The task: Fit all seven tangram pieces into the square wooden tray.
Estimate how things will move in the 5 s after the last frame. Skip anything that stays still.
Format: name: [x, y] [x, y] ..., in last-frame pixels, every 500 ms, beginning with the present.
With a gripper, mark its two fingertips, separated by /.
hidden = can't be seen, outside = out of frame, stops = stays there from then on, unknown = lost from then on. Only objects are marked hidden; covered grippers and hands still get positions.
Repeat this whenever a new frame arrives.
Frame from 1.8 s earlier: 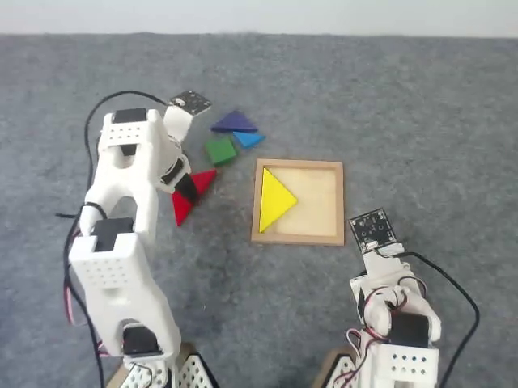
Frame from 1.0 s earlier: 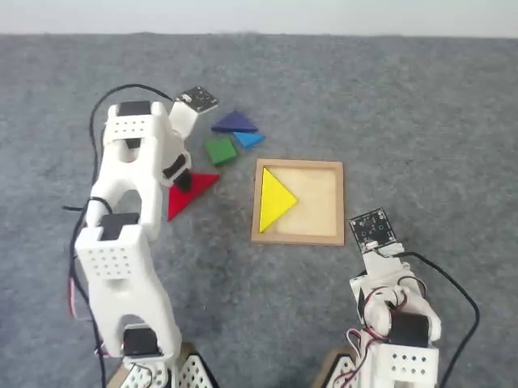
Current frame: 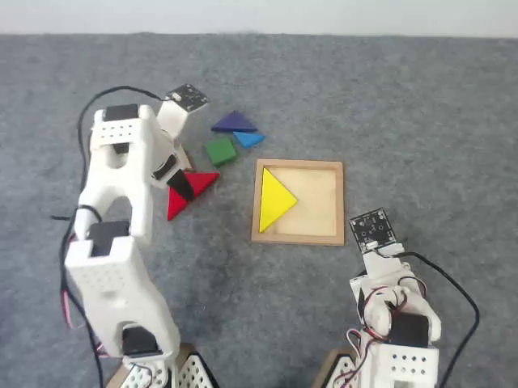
large red triangle: [188, 190] [188, 190] [188, 190] [208, 218] [229, 246] [235, 264] [222, 258] [226, 236] [242, 206] [272, 174] [280, 158]
left gripper: [191, 199]/[168, 175] [196, 205]/[172, 176] [195, 204]/[173, 176] [214, 226]/[194, 203] [232, 248]/[215, 230] [245, 260]/[223, 242] [236, 261]/[217, 238] [239, 243]/[221, 220] [254, 216]/[236, 193] [283, 186]/[264, 163] [299, 169]/[279, 147]

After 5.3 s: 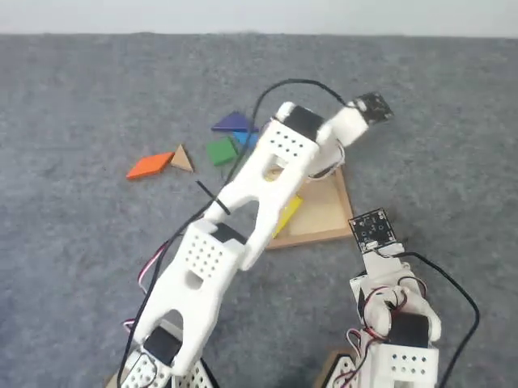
left gripper: [316, 173]/[296, 151] [316, 181]/[302, 158] [312, 191]/[301, 166] [310, 179]/[297, 154] [264, 154]/[243, 136] [196, 167]/[169, 157] [160, 171]/[136, 156] [152, 164]/[133, 145] [151, 178]/[138, 158] [151, 178]/[139, 159] [153, 192]/[142, 172]

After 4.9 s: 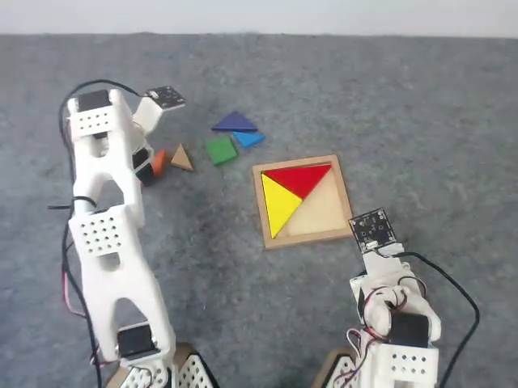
orange parallelogram: [150, 167] [166, 208] [183, 228] [184, 233] [183, 234] [180, 231] [197, 226] hidden hidden hidden hidden
left gripper: [150, 183]/[138, 164] [168, 225]/[155, 205] [214, 229]/[188, 211] [209, 232]/[179, 216] [200, 240]/[170, 223] [195, 236]/[169, 223] [210, 231]/[188, 219] [261, 228]/[243, 213] [293, 225]/[278, 208] [305, 227]/[290, 210] [311, 236]/[297, 218]

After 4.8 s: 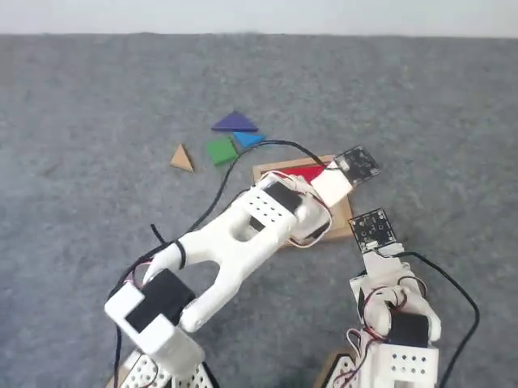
left gripper: [313, 235]/[299, 217] [308, 238]/[295, 219] [304, 239]/[294, 219] [300, 240]/[292, 218] [300, 245]/[290, 219] [272, 223]/[256, 204] [226, 184]/[202, 178] [208, 168]/[179, 168] [208, 167]/[178, 167] [214, 167]/[183, 167] [227, 168]/[196, 168]

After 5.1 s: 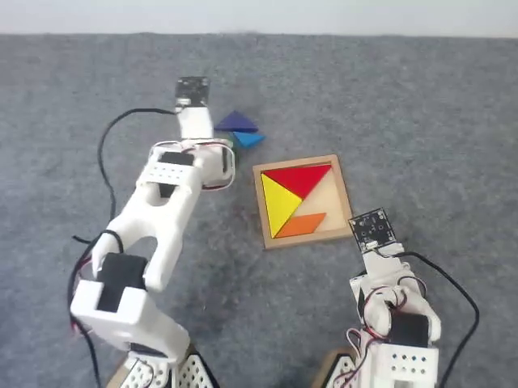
left gripper: [229, 168]/[198, 168] [233, 151]/[197, 151] [241, 146]/[205, 147] [217, 146]/[182, 150] [208, 153]/[175, 157] [199, 159]/[169, 163] [200, 161]/[171, 163] [200, 162]/[173, 163] [201, 163]/[175, 162] [201, 161]/[176, 159] [201, 159]/[178, 157]

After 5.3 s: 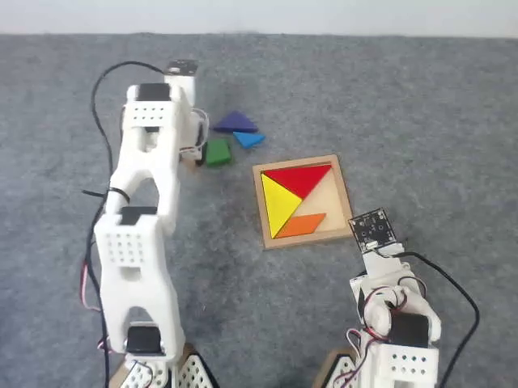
small tan triangle: [189, 158] hidden hidden hidden hidden [303, 209] [309, 206] [311, 207] [312, 208] [310, 208] [306, 209]
left gripper: [202, 158]/[179, 155] [279, 200]/[259, 189] [304, 214]/[290, 199] [304, 215]/[292, 199] [304, 216]/[294, 199] [291, 209]/[277, 192] [295, 213]/[282, 198] [290, 206]/[275, 192] [296, 207]/[281, 191] [308, 217]/[295, 201] [301, 214]/[287, 199]

